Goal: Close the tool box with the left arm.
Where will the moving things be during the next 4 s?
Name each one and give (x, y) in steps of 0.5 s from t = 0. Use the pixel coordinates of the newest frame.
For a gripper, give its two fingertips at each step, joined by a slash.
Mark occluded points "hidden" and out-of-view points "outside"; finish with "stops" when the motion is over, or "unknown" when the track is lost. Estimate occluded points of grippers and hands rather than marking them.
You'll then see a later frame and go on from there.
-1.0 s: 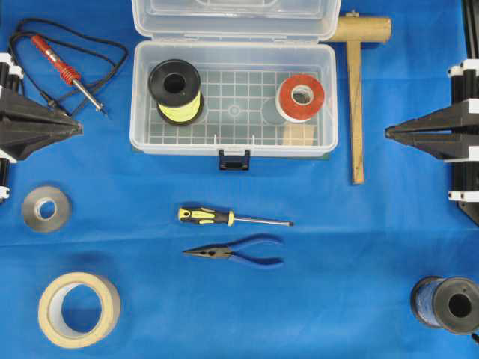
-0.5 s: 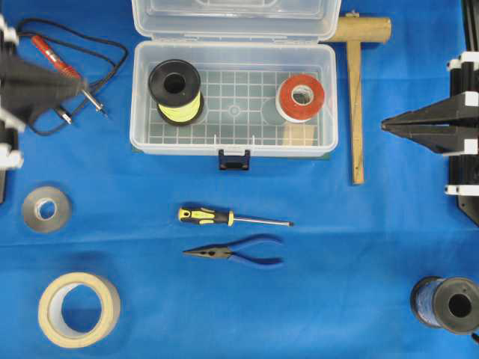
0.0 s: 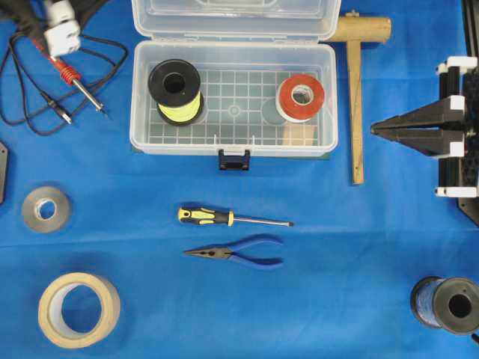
clear plastic toolbox lid: (236, 15) (236, 15) (236, 15) (236, 15) (239, 16) (242, 42) (236, 85) stops
robot's left gripper: outside outside outside outside outside/(204, 22) (185, 52)/(188, 111) (169, 115)/(165, 175) (137, 106)/(132, 170) (74, 108)/(69, 171)
robot's right gripper: (401, 115)/(401, 104) (387, 121)/(387, 111) (386, 122)/(385, 112) (385, 123)/(385, 112) (382, 125)/(381, 114) (382, 125)/(381, 115) (380, 126)/(380, 116) (383, 125)/(383, 115) (384, 125)/(383, 115)

